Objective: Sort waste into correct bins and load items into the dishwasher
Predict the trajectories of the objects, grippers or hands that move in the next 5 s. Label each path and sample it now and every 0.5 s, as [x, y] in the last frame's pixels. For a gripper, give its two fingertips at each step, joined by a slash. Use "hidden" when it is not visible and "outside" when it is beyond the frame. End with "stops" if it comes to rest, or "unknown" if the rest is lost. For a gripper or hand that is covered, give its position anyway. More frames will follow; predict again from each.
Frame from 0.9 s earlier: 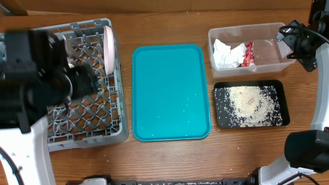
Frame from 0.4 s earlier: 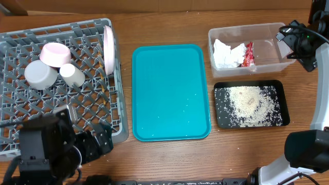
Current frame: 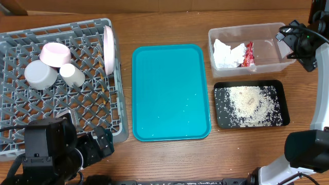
robot's left gripper: [83, 148]/[112, 133] [94, 109]/[123, 111] [102, 103]/[129, 110] [97, 103]/[125, 108] [95, 107]/[123, 110] stops
robot's right gripper: [282, 40]/[303, 61] [282, 40]/[303, 61] [282, 40]/[303, 61] [282, 40]/[303, 61] [282, 40]/[303, 61] [282, 40]/[303, 61] [280, 50]/[290, 59] [264, 62]/[287, 82] [244, 84]/[274, 94] [247, 85]/[279, 93] [258, 92]/[288, 99]

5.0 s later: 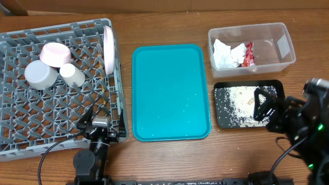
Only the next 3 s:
robot's right gripper: [258, 92]/[288, 99] [240, 103]/[263, 103] [236, 105]/[258, 101] [235, 105]/[259, 98] [236, 105]/[262, 103] stops

